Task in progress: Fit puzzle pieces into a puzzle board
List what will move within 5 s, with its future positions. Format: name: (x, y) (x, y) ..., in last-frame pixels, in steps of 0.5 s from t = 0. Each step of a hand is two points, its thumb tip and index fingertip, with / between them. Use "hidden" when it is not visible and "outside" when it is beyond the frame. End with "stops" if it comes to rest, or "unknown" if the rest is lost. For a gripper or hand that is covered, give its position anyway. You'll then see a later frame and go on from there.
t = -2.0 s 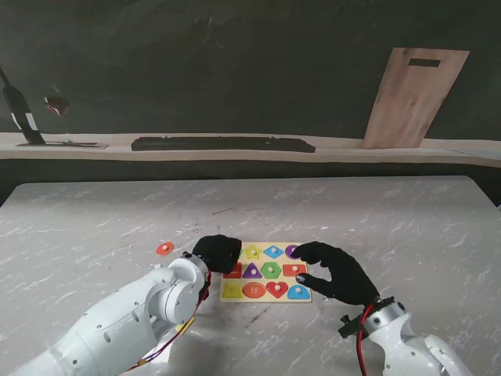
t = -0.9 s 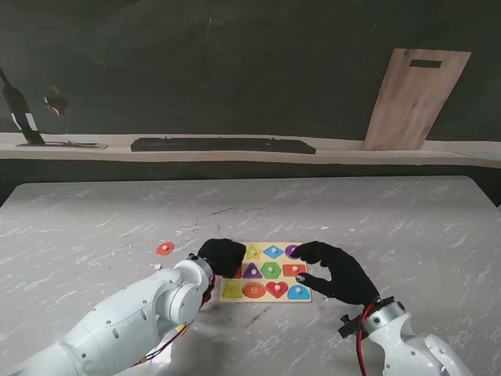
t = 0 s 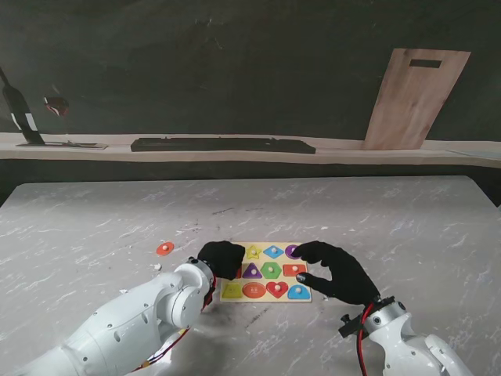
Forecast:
left hand: (234, 273)/(237, 266) (236, 276)/(237, 268) (236, 271)/(236, 261) (227, 258)/(223, 245) (211, 252)/(207, 238) (191, 250)/(187, 237) (170, 248)/(168, 236) (169, 250)/(163, 241) (170, 248)/(162, 240) (169, 250)/(164, 242) (169, 251)/(164, 244)
right hand: (297, 277)/(292, 255) (297, 277)/(293, 255) (297, 277)/(293, 255) (296, 278)/(291, 255) (291, 279)/(287, 257) (284, 281)/(281, 260) (276, 283)/(275, 263) stops

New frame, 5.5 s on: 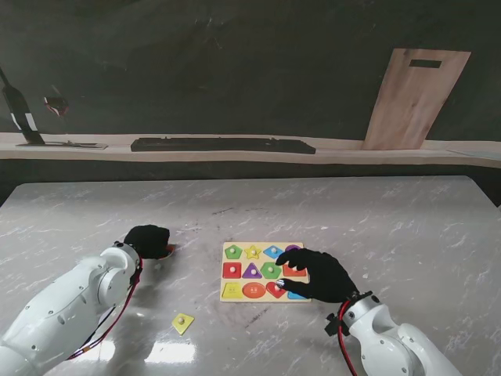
orange oval puzzle piece: (165, 251) (163, 254) (162, 255) (161, 255) (161, 254) (160, 254) (160, 254) (160, 254) (160, 256) (161, 261) (164, 260)
left hand: (169, 251)/(165, 246) (167, 255)/(166, 249) (167, 257)/(168, 250) (165, 257)/(167, 250) (164, 257)/(166, 250) (163, 257)/(165, 251) (162, 258)/(166, 251) (162, 258)/(166, 251) (160, 261)/(164, 253) (161, 265)/(165, 258) (163, 265)/(167, 257)

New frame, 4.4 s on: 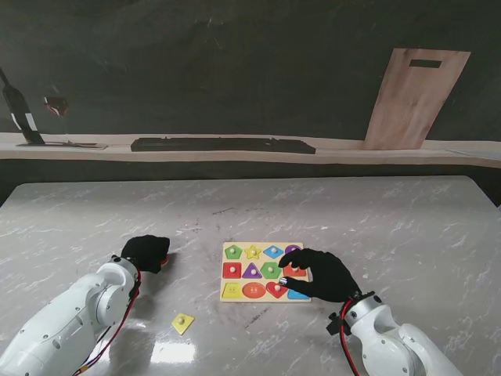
orange oval puzzle piece: (160, 261) (163, 260) (170, 259) (183, 259) (205, 267) (229, 274) (244, 280) (251, 284) (253, 286) stops
left hand: (160, 265)/(164, 258) (162, 265)/(167, 257) (169, 264)/(174, 256) (181, 264)/(187, 256) (203, 272)/(209, 265) (226, 279)/(233, 272) (241, 286)/(248, 279) (249, 291)/(255, 283) (252, 293)/(257, 285) stops
right hand: (279, 281)/(280, 266) (280, 281)/(280, 266) (281, 281)/(281, 267) (282, 282)/(281, 267) (290, 281)/(287, 263) (297, 280)/(293, 260) stops

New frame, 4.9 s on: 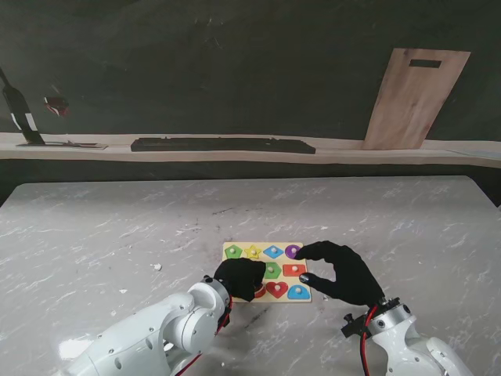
left hand: (253, 295)/(258, 287) (252, 295)/(258, 286) (253, 296)/(258, 286) (253, 297)/(258, 287) (254, 297)/(259, 287) (259, 290)/(261, 279) (256, 274)/(255, 262) (238, 265)/(233, 251) (201, 273)/(196, 255) (184, 289)/(178, 273) (180, 310)/(172, 300)
right hand: (300, 277)/(295, 258) (300, 277)/(296, 258) (300, 277)/(296, 258) (300, 277)/(296, 258) (301, 277)/(296, 258) (301, 277)/(296, 258) (298, 278)/(293, 260) (294, 280)/(289, 262) (289, 282)/(285, 265) (284, 281)/(282, 265) (281, 279)/(280, 263)

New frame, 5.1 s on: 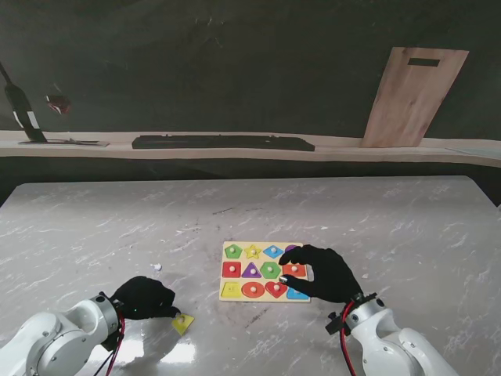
yellow trapezoid puzzle piece: (182, 323) (182, 323) (182, 323) (182, 323) (180, 323) (178, 323) (177, 322) (177, 318) (187, 304) (212, 295) (229, 290)
left hand: (179, 313)/(171, 304) (186, 316)/(177, 307) (189, 319)/(181, 310) (188, 321)/(181, 311) (184, 322)/(180, 312) (180, 323)/(180, 313) (178, 324)/(180, 314) (179, 319)/(181, 310) (188, 305)/(192, 295) (213, 296)/(217, 286) (231, 292)/(234, 283)
right hand: (280, 279)/(279, 263) (279, 279)/(279, 263) (279, 279)/(279, 263) (279, 279)/(279, 263) (279, 279)/(280, 264) (281, 279)/(281, 264) (282, 277)/(282, 262) (283, 277)/(283, 262) (285, 277)/(285, 261) (294, 275)/(291, 257) (301, 273)/(296, 254)

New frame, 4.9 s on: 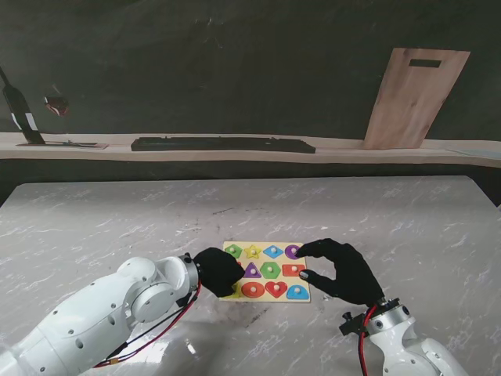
left hand: (231, 292)/(234, 283) (232, 290)/(235, 282) (233, 291)/(235, 282) (233, 291)/(235, 282) (232, 291)/(235, 282) (232, 291)/(235, 282) (232, 291)/(235, 282) (233, 291)/(235, 280) (235, 291)/(234, 276) (237, 291)/(234, 272) (238, 271)/(231, 252)

